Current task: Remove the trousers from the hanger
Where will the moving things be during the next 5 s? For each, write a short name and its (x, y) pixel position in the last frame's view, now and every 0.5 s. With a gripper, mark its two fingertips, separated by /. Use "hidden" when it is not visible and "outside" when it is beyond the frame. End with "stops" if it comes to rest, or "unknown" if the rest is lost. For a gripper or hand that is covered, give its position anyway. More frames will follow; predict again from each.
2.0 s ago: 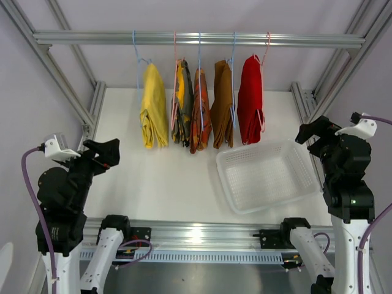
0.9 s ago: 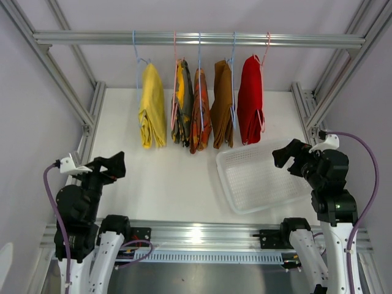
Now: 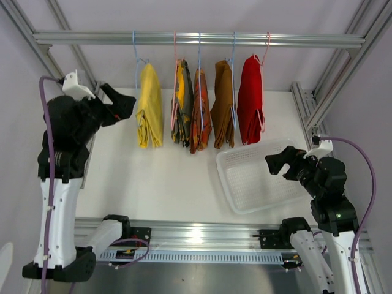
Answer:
yellow trousers: (149, 107) (154, 108) (151, 108) (151, 108) (154, 106) (152, 102) (151, 109) (139, 116) (150, 106) (141, 115) (122, 136)
light blue wire hanger: (140, 83) (142, 83) (141, 83) (142, 83) (142, 82) (142, 80) (140, 83) (131, 82) (138, 73) (124, 89) (106, 117)
robot's left gripper: (113, 105)/(134, 98) (139, 92)/(155, 87) (145, 91)/(150, 86) (148, 86)/(150, 84) (150, 87)/(151, 86) (151, 86)/(151, 86) (149, 86)/(149, 86) (141, 79)/(141, 79) (147, 71)/(147, 71) (126, 90)/(126, 90) (118, 114)/(118, 114)
robot's right gripper: (267, 156)/(287, 159) (264, 158)/(284, 159) (264, 157)/(283, 159) (264, 157)/(284, 159) (264, 157)/(283, 159) (263, 157)/(283, 159) (263, 157)/(283, 159) (263, 154)/(283, 157) (264, 155)/(284, 157) (269, 146)/(291, 144) (252, 104)/(272, 97)

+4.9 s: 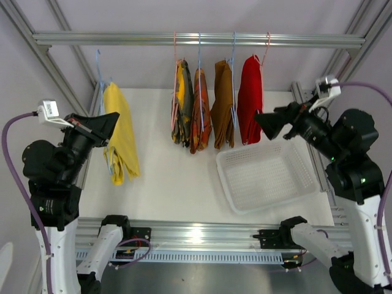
yellow trousers: (121, 135) (127, 146) (123, 152) (112, 158) (125, 156) (126, 154) (127, 153) stops
light blue wire hanger: (106, 116) (108, 123) (103, 126) (96, 132) (105, 130) (108, 129) stops
robot's left gripper: (117, 111)/(117, 111) (117, 120)/(117, 120) (111, 123)/(111, 123) (106, 127)/(106, 127) (113, 127)/(113, 127) (114, 126)/(114, 126) (117, 126)/(117, 126) stops
robot's right gripper: (255, 114)/(274, 108) (208, 79)/(243, 71) (156, 162)/(184, 142) (137, 190)/(157, 168) (128, 183)/(146, 164) (127, 176)/(145, 159) (130, 174)/(147, 158) (129, 171)/(147, 155) (129, 162)/(147, 147) (128, 158)/(147, 144) (124, 153)/(144, 141)

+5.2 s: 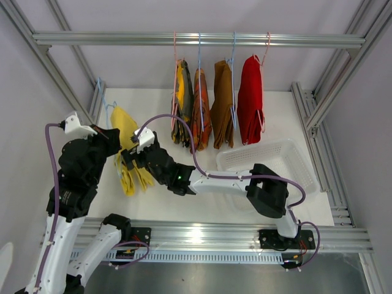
yellow trousers: (129, 151) (129, 151) (128, 150) (130, 150) (133, 154) (135, 156) (139, 153) (142, 147) (143, 134) (152, 120) (172, 131)
light blue wire hanger: (111, 129) (111, 129) (111, 129) (113, 127) (115, 125) (115, 124) (118, 121) (122, 116) (123, 115) (122, 117) (125, 119)
robot's left gripper: (117, 129)/(117, 129) (117, 129)/(117, 129) (117, 128)/(117, 128) (119, 127)/(119, 127) (120, 125)/(120, 125) (119, 123)/(119, 123) (119, 121)/(119, 121) (118, 120)/(118, 120) (122, 120)/(122, 120) (125, 120)/(125, 120) (126, 121)/(126, 121)
robot's right gripper: (123, 151)/(141, 140) (121, 150)/(131, 143) (122, 146)/(125, 145) (125, 146)/(127, 145) (127, 147)/(129, 145) (129, 145)/(131, 143) (136, 136)/(138, 134) (142, 129)/(145, 127) (142, 113)/(144, 111) (145, 92)/(148, 90) (168, 95)/(172, 93)

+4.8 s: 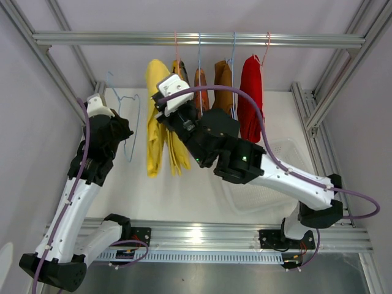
yellow trousers: (164, 118) (192, 151) (237, 156) (249, 155) (256, 157) (266, 158) (274, 160) (280, 163) (289, 177) (277, 179) (265, 179)
robot's right gripper: (159, 92)/(162, 90) (211, 111)/(214, 108) (241, 123)/(244, 121) (270, 136)/(273, 135) (288, 148)/(291, 148) (302, 152)/(304, 152) (308, 154)/(310, 155) (311, 157)/(314, 157) (316, 158)/(318, 159) (284, 153)/(286, 153) (233, 155)/(257, 154)

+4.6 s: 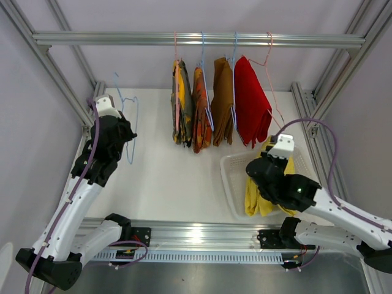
yellow trousers: (269, 179) (264, 178) (258, 177) stops
light blue wire hanger: (127, 121) (127, 121) (127, 121) (127, 121) (127, 121) (127, 121) (127, 121) (127, 120) (125, 118) (125, 106) (127, 85)
robot's left gripper: (128, 122)/(128, 122) (128, 123)/(128, 123) (128, 123)/(128, 123) (128, 123)/(128, 123) (128, 123)/(128, 123) (128, 123)/(128, 123) (129, 123)/(129, 123) (128, 123)/(128, 123) (125, 120)/(125, 120) (125, 109)/(125, 109) (126, 88)/(126, 88)
robot's right gripper: (270, 152)/(273, 153) (230, 154)/(254, 153) (258, 151)/(267, 152) (243, 172)/(250, 172) (243, 175)/(250, 176) (247, 168)/(256, 169) (261, 172)/(272, 176) (260, 171)/(274, 176) (262, 165)/(277, 171) (254, 173)/(270, 177) (253, 173)/(270, 177)

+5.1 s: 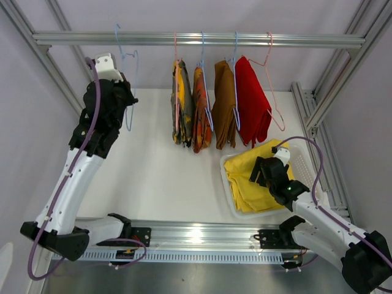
robot's left gripper: (128, 83)/(128, 83) (132, 80)/(132, 80) (131, 80)/(131, 80) (132, 86)/(132, 86) (131, 88)/(137, 87) (124, 85)/(134, 84) (150, 80)/(164, 80) (176, 85)/(188, 87) (188, 91)/(194, 92) (193, 92)/(193, 92) (190, 91)/(190, 91)

